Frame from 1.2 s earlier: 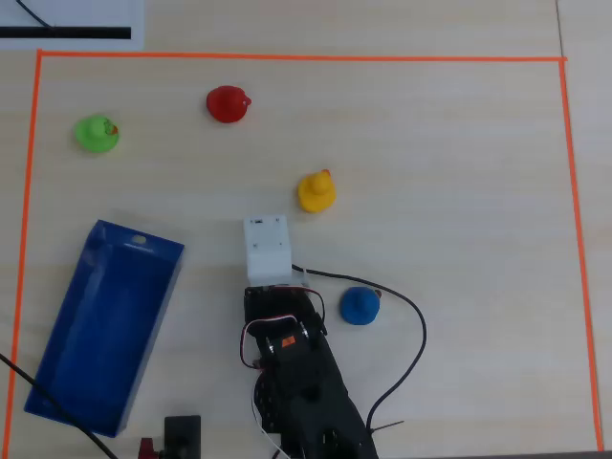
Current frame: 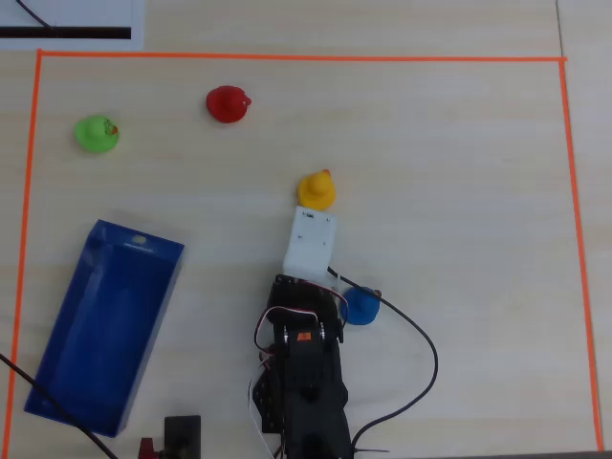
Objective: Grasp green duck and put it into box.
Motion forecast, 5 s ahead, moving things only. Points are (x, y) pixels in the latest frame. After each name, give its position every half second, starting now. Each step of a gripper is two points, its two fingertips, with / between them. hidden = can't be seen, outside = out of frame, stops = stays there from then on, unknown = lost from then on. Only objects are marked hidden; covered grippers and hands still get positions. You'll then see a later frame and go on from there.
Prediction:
gripper: (297, 282)/(295, 282) (297, 282)/(296, 282) (293, 276)/(286, 275) (265, 216)/(206, 206) (186, 155)/(119, 142) (159, 152)/(94, 136) (130, 165)/(64, 169) (109, 135)/(43, 144) (106, 111)/(41, 120) (121, 114)/(60, 124) (127, 122)/(71, 131)

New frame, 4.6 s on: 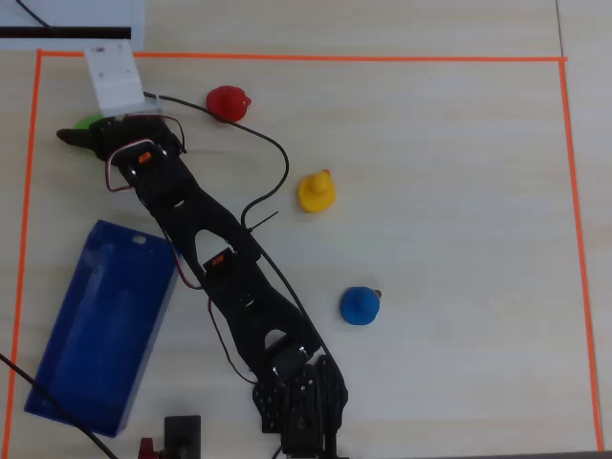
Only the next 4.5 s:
green rubber duck: (97, 134) (95, 132) (115, 120) (136, 108) (122, 184) (109, 260) hidden (116, 306) stops
gripper: (124, 117)/(63, 127) (127, 123)/(78, 130) (124, 121)/(117, 121) (148, 107)/(140, 106) (138, 225)/(130, 226) (123, 269)/(114, 272) (111, 296)/(101, 300) (119, 236)/(102, 240) (179, 162)/(179, 162) (256, 184)/(256, 184)

